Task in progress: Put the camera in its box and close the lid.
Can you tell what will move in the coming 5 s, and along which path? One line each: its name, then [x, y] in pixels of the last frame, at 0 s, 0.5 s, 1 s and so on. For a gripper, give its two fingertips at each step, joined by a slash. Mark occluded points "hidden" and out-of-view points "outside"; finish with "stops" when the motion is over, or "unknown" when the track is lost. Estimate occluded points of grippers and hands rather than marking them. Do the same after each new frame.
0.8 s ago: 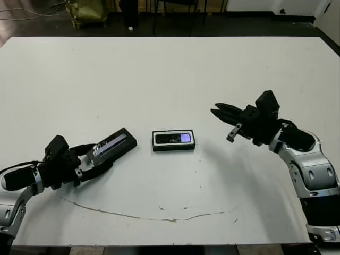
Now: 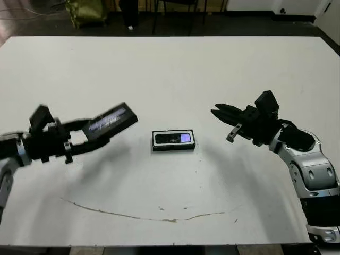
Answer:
black box lid: [110, 123] [138, 112] [153, 120] [157, 128] [160, 130] [164, 132] [168, 133] [174, 135] [176, 137] stops
left gripper: [97, 121]/[110, 140] [127, 107]/[135, 130] [143, 114]/[148, 137] [147, 122]/[152, 143] [150, 125]/[154, 145] [155, 126]/[157, 147] [159, 128]/[161, 150] [164, 130]/[166, 152] [166, 131]/[167, 152] [167, 131]/[167, 153] [172, 128]/[170, 157]

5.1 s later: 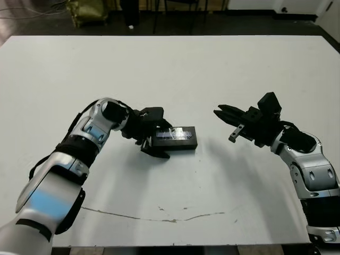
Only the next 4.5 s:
left gripper: [173, 127]/[170, 157] [172, 124]/[172, 160] [163, 118]/[163, 157] [150, 105]/[159, 141] [151, 98]/[170, 117] [178, 117]/[184, 121] [176, 123]/[180, 126] [173, 125]/[176, 127] [169, 126]/[173, 128] [139, 109]/[142, 110]

